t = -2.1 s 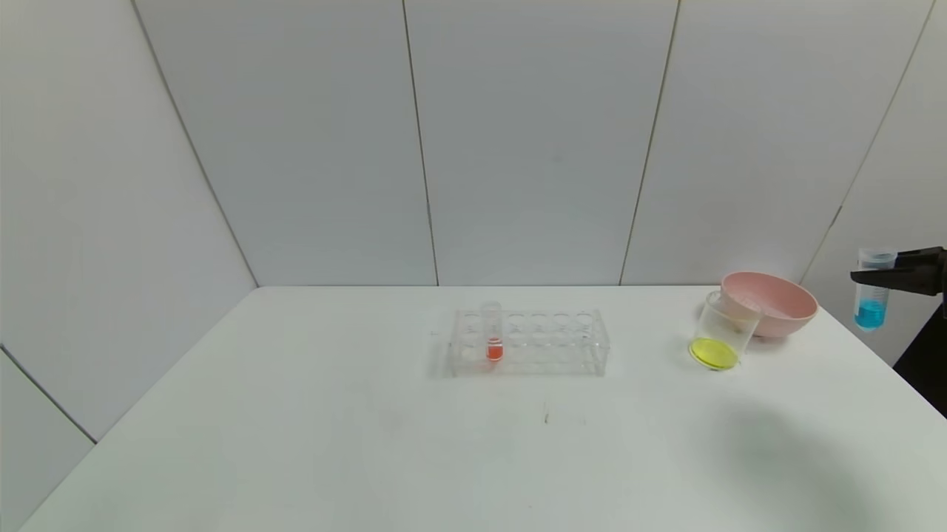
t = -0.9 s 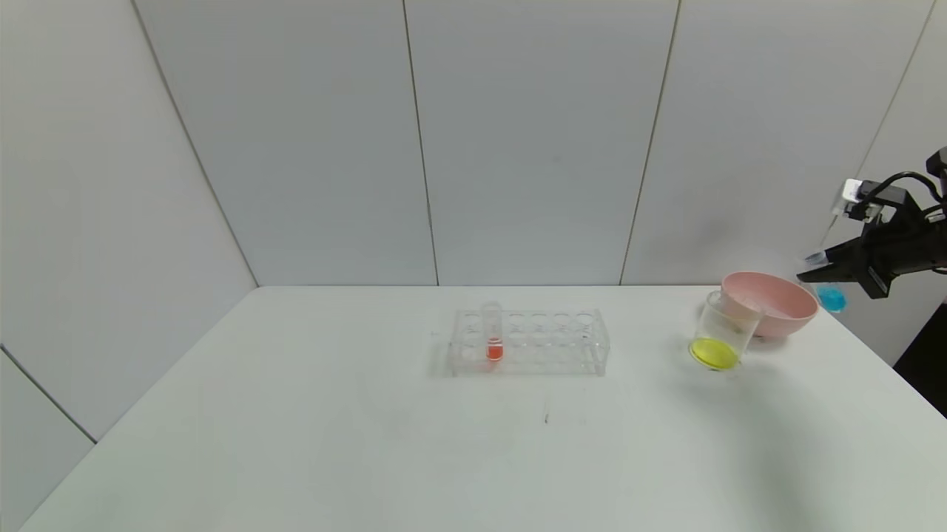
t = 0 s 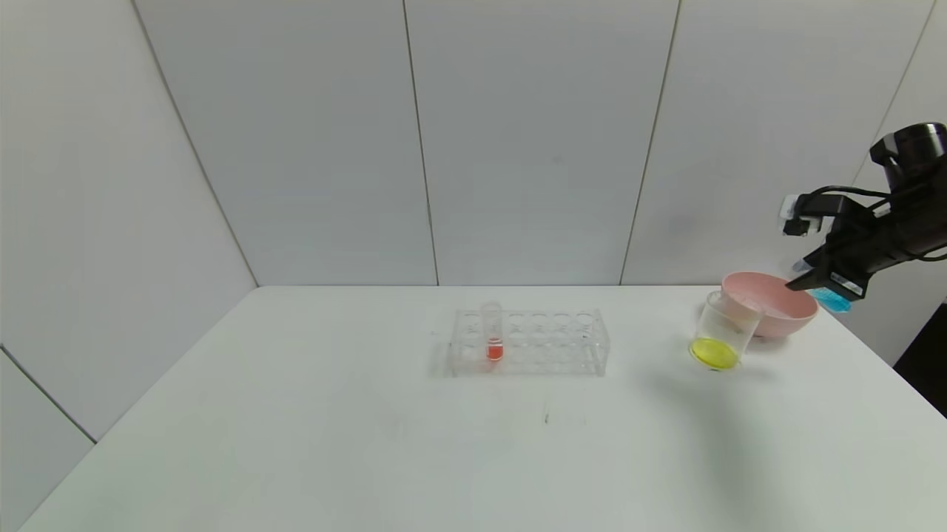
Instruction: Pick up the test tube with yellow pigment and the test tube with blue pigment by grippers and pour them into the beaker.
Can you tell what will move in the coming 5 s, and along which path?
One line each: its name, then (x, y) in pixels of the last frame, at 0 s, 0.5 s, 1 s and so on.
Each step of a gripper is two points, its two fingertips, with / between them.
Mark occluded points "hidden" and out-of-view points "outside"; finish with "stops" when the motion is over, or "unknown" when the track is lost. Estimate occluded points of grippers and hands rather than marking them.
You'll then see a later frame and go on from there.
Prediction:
test tube with blue pigment: (821, 287) (818, 286) (821, 282) (819, 278) (814, 270) (807, 265) (808, 256) (809, 250) (783, 242) (755, 234) (727, 226)
robot's right gripper: (792, 287)/(797, 273) (789, 286)/(793, 272) (794, 288)/(796, 274) (790, 286)/(791, 271) (787, 279)/(787, 263) (786, 274)/(785, 258) (794, 267)/(791, 251) (797, 262)/(792, 245) (796, 258)/(790, 242) (773, 252)/(774, 235) (708, 216)/(719, 206)

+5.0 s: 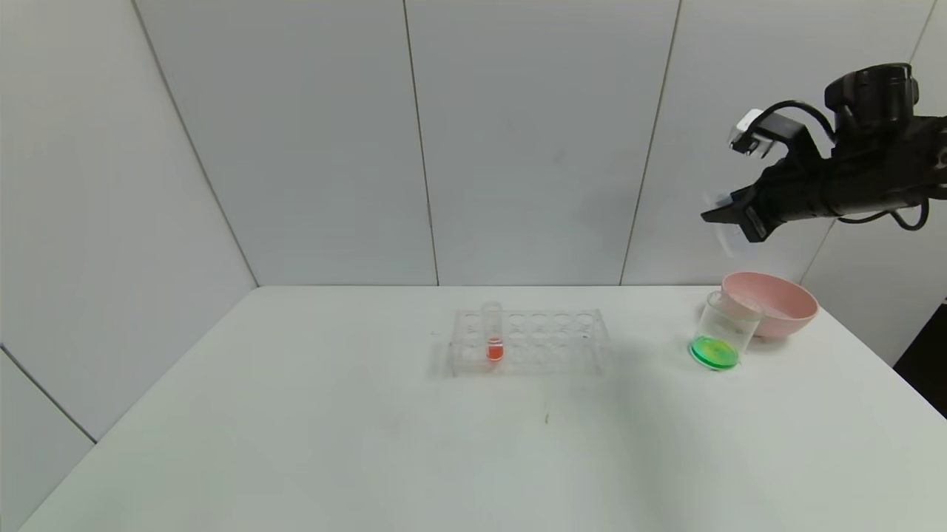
test tube with blue pigment: (727, 226) (748, 236) (770, 245) (793, 248) (800, 233) (763, 247) (751, 268) (756, 287) (761, 303) stops
robot's right gripper: (708, 216)/(719, 206) (715, 183)/(730, 180) (747, 236)/(764, 235) (798, 225)/(815, 226) (794, 216)/(810, 217) (754, 237)/(767, 239) (742, 245)/(761, 247) (734, 237)/(773, 241) (715, 223)/(762, 226) (744, 187)/(803, 192) (922, 135)/outside

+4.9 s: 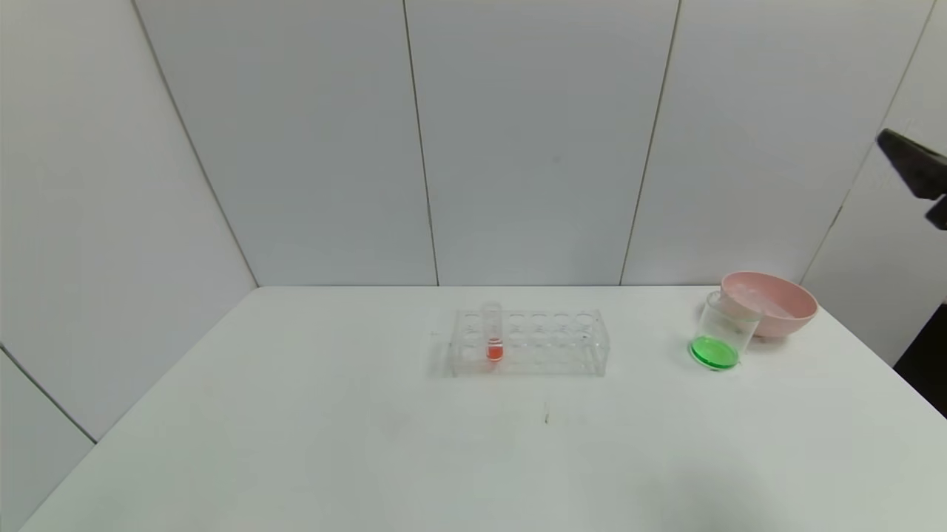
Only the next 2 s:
robot's right gripper: (890, 141)/outside outside outside outside outside

